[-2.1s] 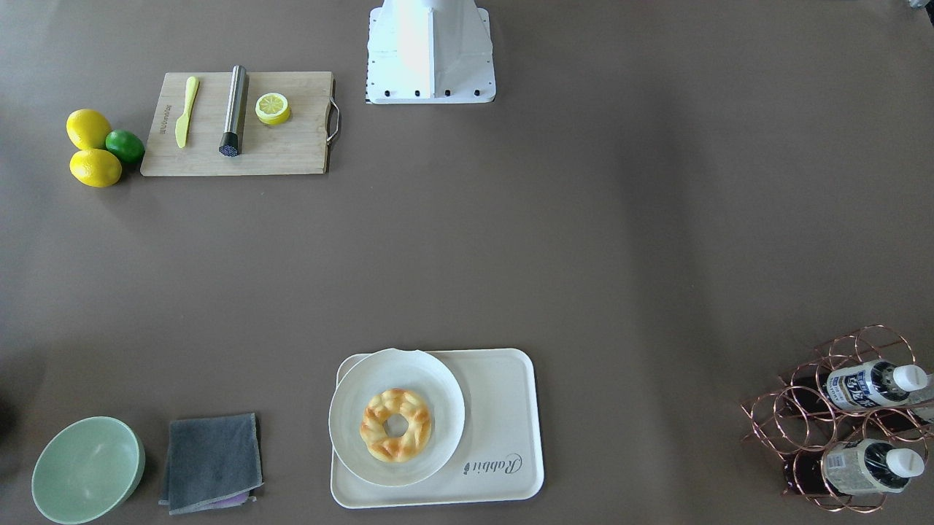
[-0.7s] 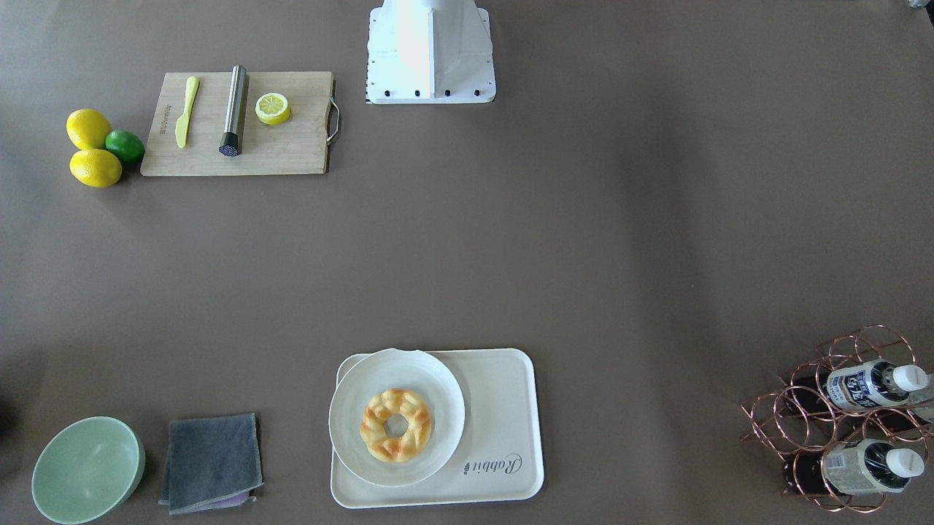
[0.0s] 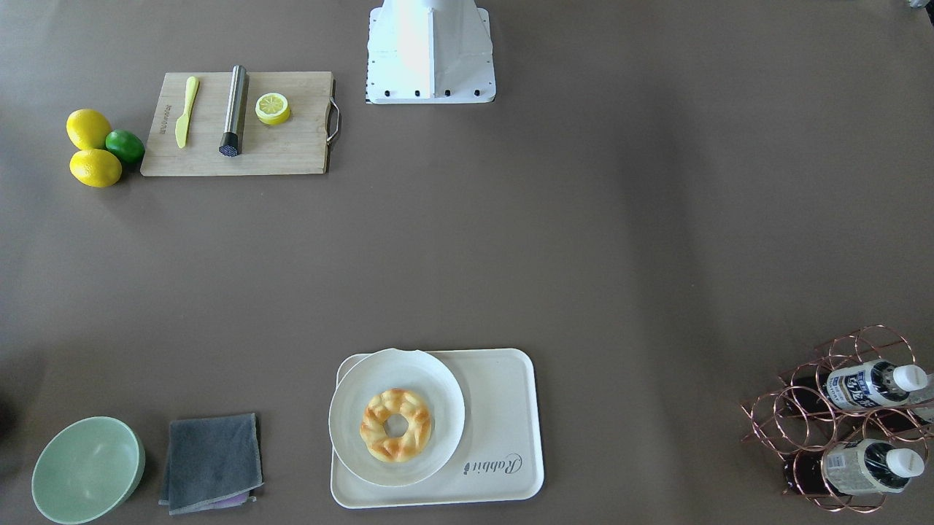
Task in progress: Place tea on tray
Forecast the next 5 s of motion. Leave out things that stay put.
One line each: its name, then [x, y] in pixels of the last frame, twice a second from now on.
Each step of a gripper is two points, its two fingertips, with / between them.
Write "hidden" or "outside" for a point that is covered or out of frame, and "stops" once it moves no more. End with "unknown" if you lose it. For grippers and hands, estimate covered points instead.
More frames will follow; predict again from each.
robot's left gripper: outside outside outside outside outside outside outside outside/[900, 224] [914, 280]/[854, 275] [897, 313]/[838, 308] [893, 330]/[836, 326]

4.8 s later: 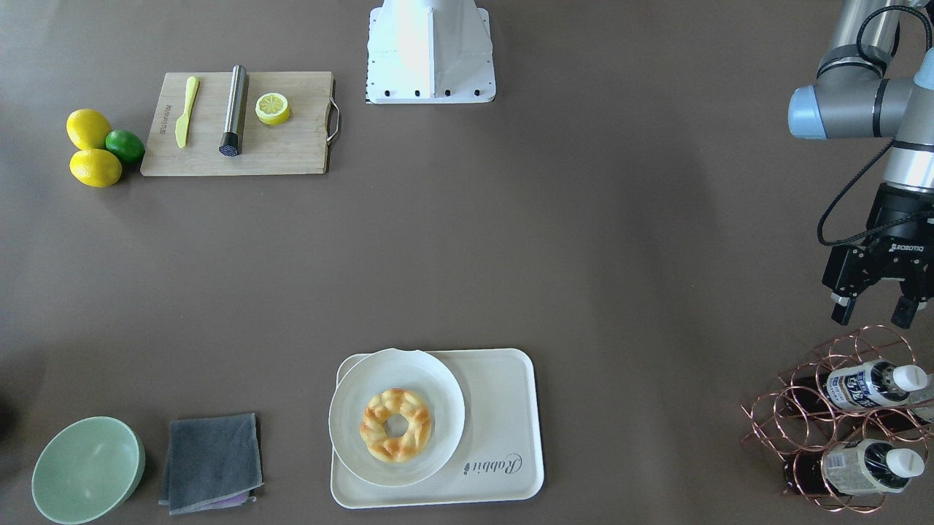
tea bottle with white cap: [854, 388] [854, 388] [854, 388] [854, 388] [854, 388] [854, 388] [853, 388] [852, 387] [861, 382] [871, 377] [880, 371]
robot's left gripper: [892, 325]/[836, 321] [906, 340]/[843, 334] [925, 357]/[865, 352] [933, 373]/[882, 369] [933, 380]/[881, 377] [927, 379]/[878, 376] [924, 378]/[876, 375] [915, 381]/[880, 378] [909, 380]/[883, 378] outside/[909, 371] outside/[931, 362]

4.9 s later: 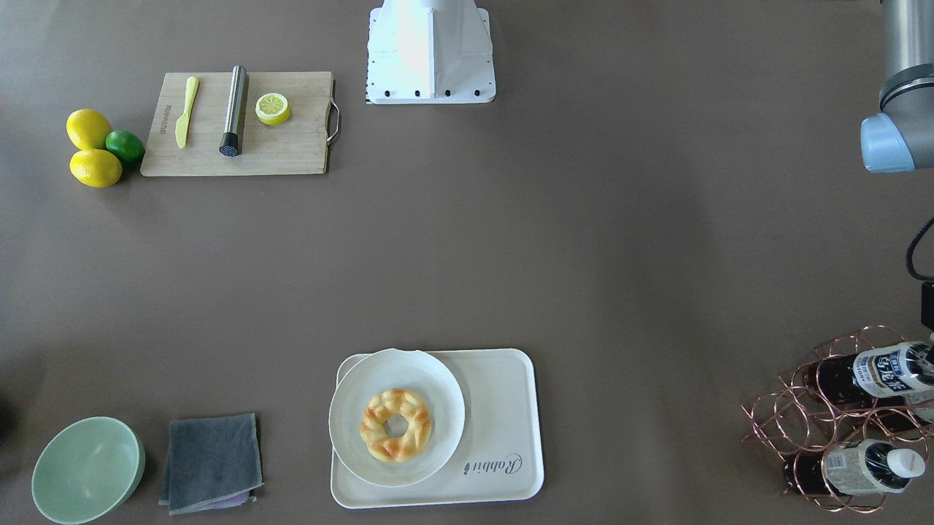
tea bottle with white cap: [879, 373] [890, 363] [901, 352] [907, 342] [865, 330] [774, 316] [636, 295] [522, 248] [439, 215] [427, 213] [419, 212]
robot's left gripper: outside/[928, 364] outside outside outside outside/[918, 292] [769, 276]/[740, 280] [611, 242]/[583, 244] [505, 199]/[480, 199] [454, 173]/[429, 173] [440, 178]/[417, 178] [429, 170]/[407, 171]

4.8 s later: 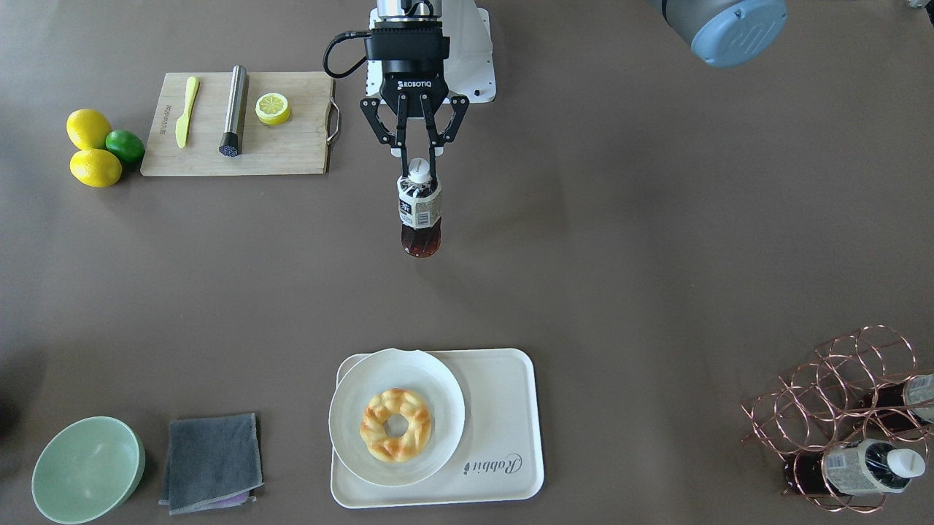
robot's left gripper: [433, 173]/[410, 173] [427, 173]/[405, 173] [426, 177]/[404, 178] [444, 173]/[391, 174] [452, 159]/[389, 157] [508, 194]/[439, 192] [662, 243]/[588, 242] [899, 252]/[812, 245] outside outside outside
robot's right gripper: outside outside outside outside outside outside [102, 228]/[31, 245] [295, 209]/[227, 219] [376, 175]/[308, 179] [414, 161]/[348, 163] [427, 159]/[363, 159]

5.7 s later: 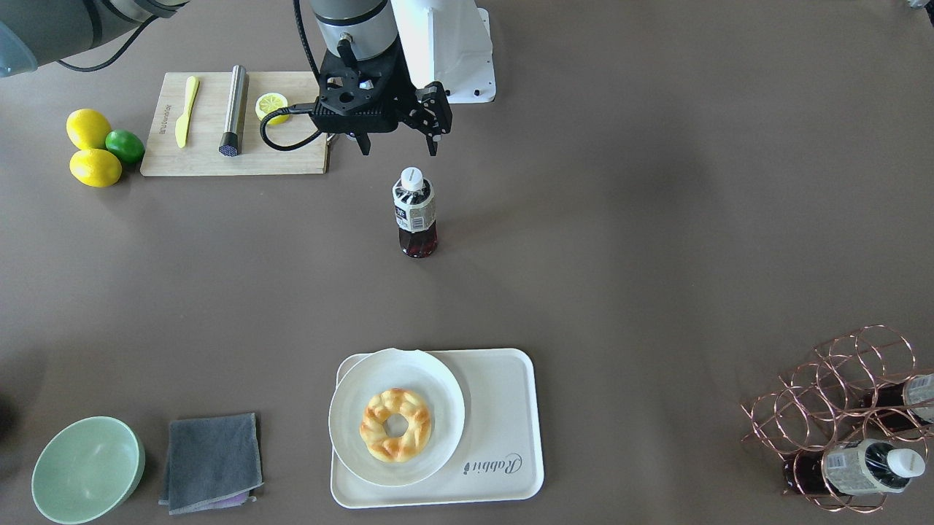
tea bottle with white cap: [416, 216] [416, 216] [416, 216] [416, 216] [414, 217] [412, 219] [422, 230] [442, 268] [469, 322] [482, 354] [487, 385]
robot's right gripper: [435, 154]/[374, 153] [444, 156]/[384, 155] [439, 176]/[382, 171] [438, 181]/[384, 176] [423, 188]/[395, 185] [419, 189]/[397, 187] [418, 192]/[394, 190] [460, 224]/[435, 221] [492, 289]/[466, 285] [506, 358]/[479, 355] [505, 385]/[478, 383]

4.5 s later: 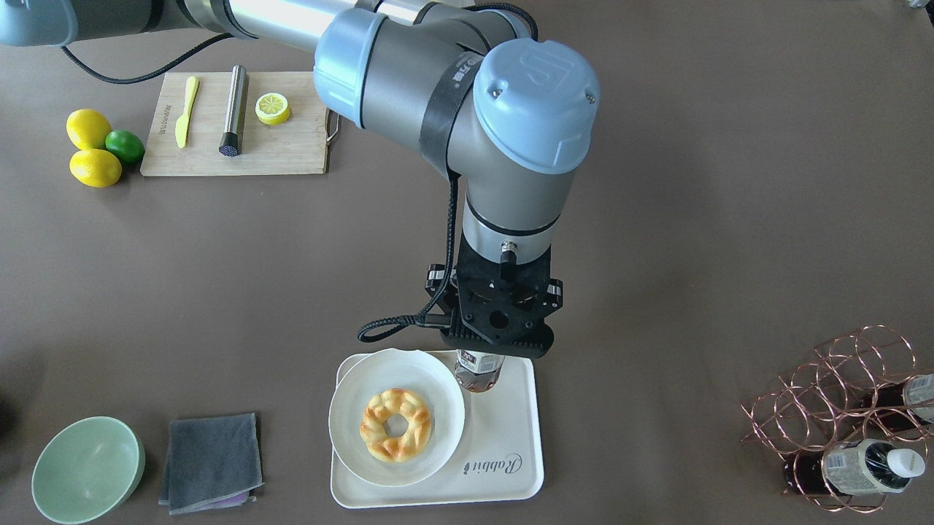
tea bottle with white cap: [482, 354] [487, 386] [493, 405] [498, 407] [506, 410] stops
robot's right gripper: [506, 359]/[479, 356] [505, 385]/[478, 384] [510, 386]/[484, 385] [515, 390]/[488, 390] [520, 391]/[492, 390] [542, 389]/[468, 387] [551, 362]/[471, 359] [416, 273]/[331, 273] [153, 233]/[65, 235] outside outside

